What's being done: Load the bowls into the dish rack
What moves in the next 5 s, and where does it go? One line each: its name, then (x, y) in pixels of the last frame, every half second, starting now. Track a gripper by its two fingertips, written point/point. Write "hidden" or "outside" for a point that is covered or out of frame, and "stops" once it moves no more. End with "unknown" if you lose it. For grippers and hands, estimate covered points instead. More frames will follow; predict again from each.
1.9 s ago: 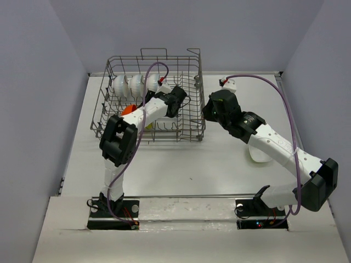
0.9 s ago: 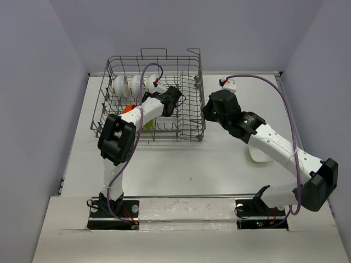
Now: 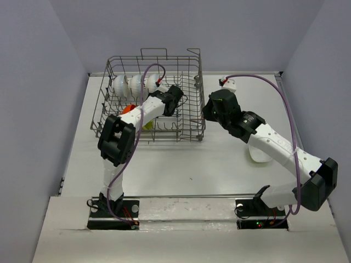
lime green bowl: (147, 118) (149, 113) (153, 107) (154, 101) (156, 93) (163, 86) (172, 84) hidden hidden hidden (200, 94)
robot's left gripper: (140, 112)/(140, 112) (145, 106)/(145, 106) (148, 100)/(148, 101) (149, 96)/(149, 96) (153, 85)/(153, 85) (155, 80)/(155, 80) (169, 76)/(169, 76) (173, 75)/(173, 75) (183, 78)/(183, 78) (188, 79)/(188, 79) (188, 83)/(188, 83)
robot's right gripper: (203, 109)/(203, 109) (204, 109)/(204, 109) (204, 109)/(204, 109) (204, 109)/(204, 109) (200, 107)/(208, 108) (200, 98)/(210, 100) (205, 91)/(215, 93) (211, 84)/(220, 87) (212, 82)/(220, 84) (212, 83)/(220, 86) (213, 85)/(221, 87)

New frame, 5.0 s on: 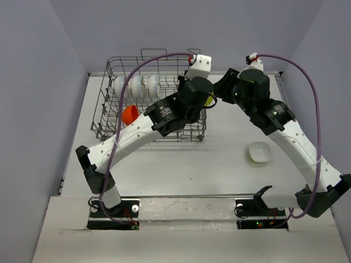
lime green bowl: (200, 94) (202, 97) (213, 106) (215, 112) (215, 117) (215, 117) (215, 116) (215, 115) (214, 115) (212, 113) (211, 111)
robot's left gripper: (188, 83)/(188, 83) (189, 88)/(189, 88) (201, 96)/(201, 96) (204, 101)/(204, 101) (205, 106)/(205, 106) (205, 106)/(205, 106) (205, 104)/(205, 104) (204, 104)/(204, 104) (197, 99)/(208, 105) (189, 96)/(203, 105) (206, 131)/(213, 141)
robot's right gripper: (213, 85)/(221, 87) (216, 86)/(223, 88) (230, 87)/(238, 89) (227, 99)/(234, 100) (222, 106)/(229, 105) (223, 109)/(225, 109) (222, 111)/(224, 111) (223, 111)/(223, 111) (222, 112)/(222, 112) (221, 110)/(221, 110) (221, 108)/(221, 108)

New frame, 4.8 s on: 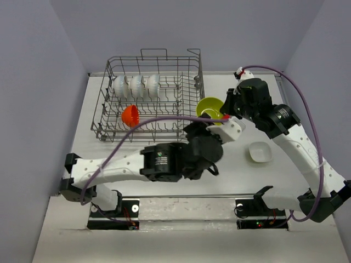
lime green bowl: (211, 111) (211, 110) (211, 108) (214, 116) (216, 107) (215, 106) (217, 102) (219, 101) (219, 102) stops
robot's left gripper: (199, 115)/(211, 125) (204, 129)/(209, 136) (207, 130)/(211, 137) (215, 125)/(221, 134) (217, 129)/(221, 140) (217, 125)/(220, 137) (219, 122)/(222, 134) (216, 117)/(220, 128) (215, 112)/(219, 123) stops
robot's right gripper: (220, 109)/(220, 109) (221, 107)/(221, 107) (220, 106)/(220, 106) (224, 112)/(224, 112) (226, 102)/(226, 102) (224, 100)/(224, 100) (225, 97)/(225, 97) (228, 95)/(228, 95) (230, 95)/(230, 95) (225, 97)/(225, 97) (228, 98)/(228, 98)

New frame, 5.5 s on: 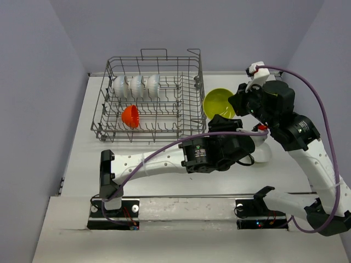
lime green bowl: (219, 105) (217, 105) (215, 106) (212, 106) (209, 105) (207, 105) (214, 107) (220, 109) (227, 112) (229, 115) (233, 117)
robot's left gripper: (217, 116)/(219, 120) (217, 116)/(218, 120) (216, 116)/(217, 120) (213, 117)/(214, 119) (213, 117)/(214, 118) (213, 116)/(213, 117) (220, 119)/(220, 119) (227, 122)/(227, 122) (229, 123)/(229, 123) (231, 126)/(232, 126) (232, 130)/(232, 130)
robot's right gripper: (228, 98)/(228, 98) (226, 96)/(226, 96) (225, 96)/(227, 95) (223, 95)/(227, 94) (219, 97)/(229, 93) (218, 98)/(229, 94) (231, 104)/(242, 102) (239, 107)/(252, 106) (241, 108)/(257, 107) (244, 111)/(260, 111) (246, 116)/(261, 119)

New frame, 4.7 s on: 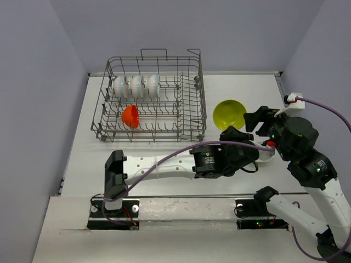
lime green bowl: (230, 116) (234, 118) (229, 120) (231, 119) (230, 112) (229, 111) (233, 115) (230, 104) (228, 94) (225, 83) (199, 62)
robot's left gripper: (231, 127)/(231, 128) (233, 131)/(233, 132) (229, 132)/(229, 133) (232, 132)/(232, 132) (237, 123)/(237, 123) (236, 121)/(236, 122) (237, 125)/(238, 125) (238, 131)/(238, 131) (240, 127)/(240, 127) (234, 100)/(234, 100) (188, 49)/(188, 49)
robot's right gripper: (243, 113)/(259, 114) (247, 119)/(262, 123) (260, 124)/(273, 133) (267, 125)/(280, 136) (271, 111)/(284, 123) (267, 108)/(282, 119) (265, 106)/(280, 115) (267, 101)/(283, 111) (291, 90)/(306, 104) (291, 95)/(305, 108) (276, 98)/(291, 109)

